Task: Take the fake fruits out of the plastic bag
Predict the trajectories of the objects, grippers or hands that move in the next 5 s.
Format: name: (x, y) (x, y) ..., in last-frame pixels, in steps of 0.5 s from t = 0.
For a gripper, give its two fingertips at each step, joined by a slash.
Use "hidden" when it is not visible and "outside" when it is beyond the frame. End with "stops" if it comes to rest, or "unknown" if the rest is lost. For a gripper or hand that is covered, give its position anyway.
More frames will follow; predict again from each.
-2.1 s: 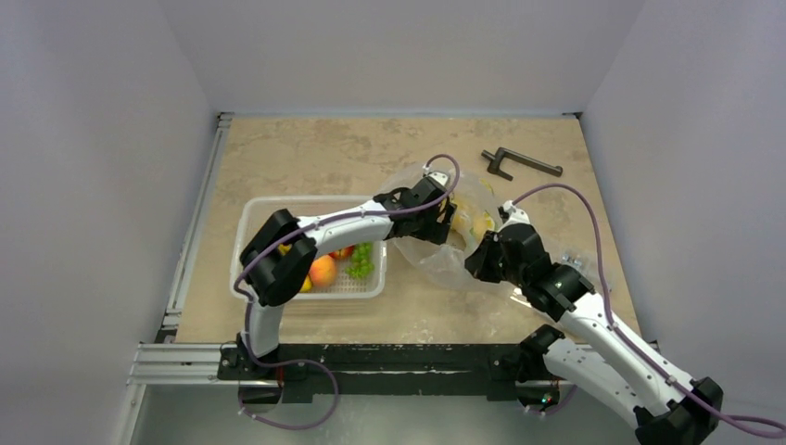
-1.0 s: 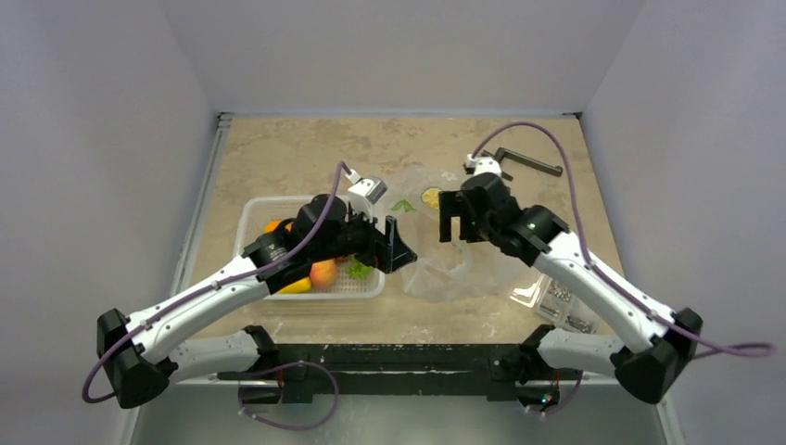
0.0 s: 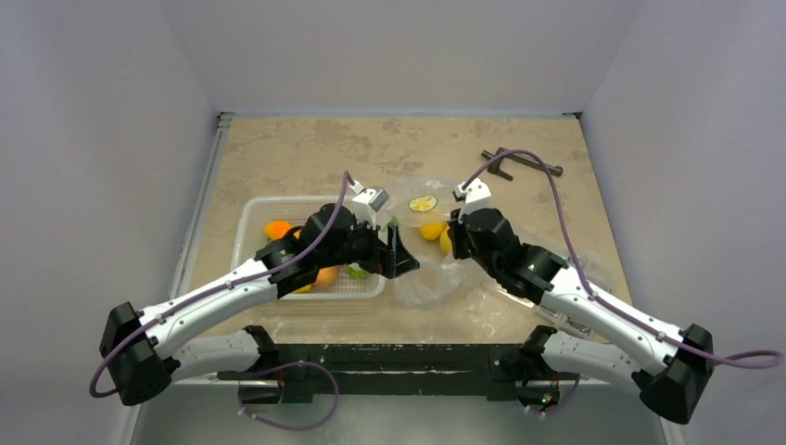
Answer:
clear plastic bag with lemon print: (436, 242) (442, 249) (445, 244) (454, 242) (460, 245) (454, 242) (449, 239) (445, 238) stops
yellow fake pear: (431, 230) (434, 233) (443, 226) (465, 221) (471, 224) (452, 223) (416, 230) (387, 240) hidden hidden hidden
yellow fake lemon: (451, 241) (455, 247) (459, 247) (467, 251) hidden hidden (456, 229) stops
robot's left gripper: (395, 254)/(418, 264) (426, 252)/(441, 256) (434, 237)/(456, 242) (454, 240)/(483, 246) (454, 252)/(472, 256) (435, 236)/(456, 244) (410, 237)/(431, 247) (346, 267)/(369, 272) (339, 273)/(362, 277) (333, 272)/(362, 277) (327, 268)/(358, 273)
robot's right gripper: (449, 231)/(449, 231) (460, 245)/(460, 245) (458, 246)/(458, 246) (463, 250)/(463, 250) (464, 249)/(464, 249) (458, 250)/(458, 250) (462, 246)/(462, 246) (459, 249)/(459, 249) stops

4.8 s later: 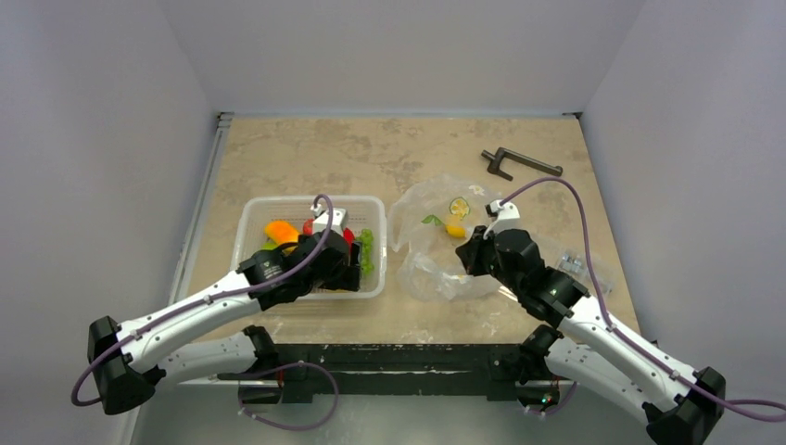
clear plastic bag with lemon print: (445, 238) (440, 227) (446, 240) (456, 259) (458, 258) (456, 258) (458, 259) (464, 259) (462, 258) (465, 249) (449, 244)
yellow fake lemon: (456, 229) (452, 225) (452, 236) (458, 248) (459, 247) (460, 244) (461, 242) (469, 243) (463, 244) (463, 240) (457, 234)
robot's left gripper: (328, 270)/(359, 275) (326, 271)/(356, 276) (342, 269)/(369, 275) (410, 259)/(433, 266) (434, 266)/(454, 273) (434, 266)/(449, 270) (449, 248)/(469, 254) (447, 254)/(474, 262) (440, 255)/(447, 258) (419, 257)/(429, 260) (403, 246)/(430, 258)
robot's right gripper: (456, 249)/(456, 249) (443, 232)/(443, 232) (447, 241)/(447, 241) (448, 275)/(474, 276) (472, 273)/(472, 274) (459, 274)/(459, 274) (457, 275)/(457, 275) (458, 274)/(458, 274) (458, 276)/(458, 276) (470, 259)/(501, 269) (450, 221)/(450, 221)

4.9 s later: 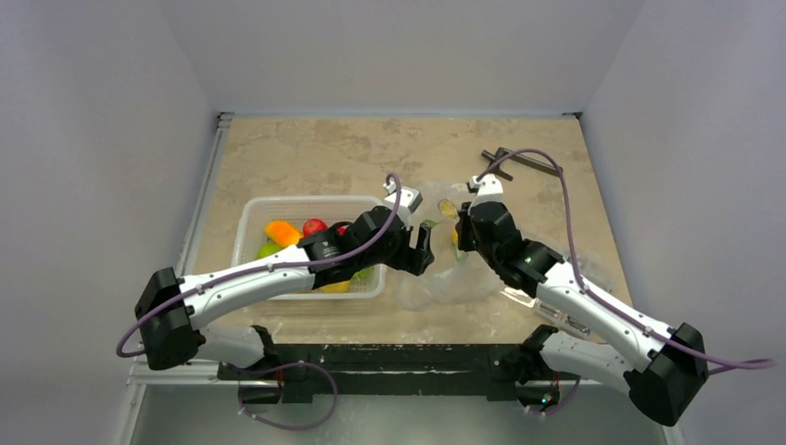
clear plastic bag with lemon print: (451, 246) (440, 230) (442, 221) (442, 221) (444, 224) (445, 225) (449, 223) (455, 220) (456, 220) (454, 226) (452, 228)
yellow fake lemon: (461, 236) (434, 218) (436, 212) (438, 208) hidden hidden hidden hidden hidden (442, 222) (446, 221)
robot's left gripper: (405, 246)/(432, 258) (431, 264)/(451, 273) (435, 262)/(457, 274) (428, 254)/(452, 265) (442, 241)/(452, 245) (444, 231)/(454, 234) (435, 218)/(457, 222) (439, 210)/(471, 211) (444, 216)/(454, 217) (414, 217)/(420, 217) (429, 220)/(441, 221)
robot's right gripper: (457, 226)/(457, 226) (422, 199)/(435, 193) (462, 227)/(500, 230) (473, 245)/(486, 247) (475, 238)/(475, 238) (469, 241)/(469, 241) (467, 242)/(467, 242) (466, 243)/(466, 243) (465, 247)/(465, 247) (465, 250)/(465, 250) (461, 256)/(461, 256)

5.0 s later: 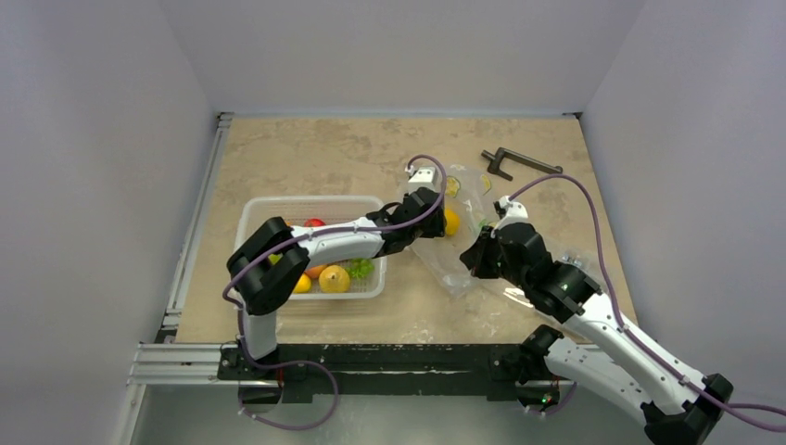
clear plastic bag with lemon print: (452, 229) (451, 229) (452, 226) (454, 226) (452, 222) (440, 215) (437, 213) (431, 206) (428, 162) (428, 153) (429, 161)
yellow fake lemon: (446, 221) hidden hidden hidden (418, 220) (352, 245) hidden hidden (303, 279) stops
robot's left gripper: (431, 221)/(444, 221) (433, 222)/(457, 219) (441, 219)/(456, 217) (436, 215)/(452, 215) (416, 239)/(432, 242) (338, 255)/(357, 258) (295, 276)/(315, 275) (281, 281)/(321, 278) (268, 275)/(308, 271) (257, 278)/(294, 273) (225, 260)/(255, 259)
robot's right gripper: (461, 256)/(461, 256) (461, 256)/(461, 256) (460, 255)/(460, 255) (463, 252)/(463, 252) (463, 249)/(463, 249) (458, 243)/(458, 243) (455, 240)/(455, 240) (448, 232)/(448, 232) (431, 183)/(431, 183) (410, 166)/(443, 163) (442, 156)/(483, 152)

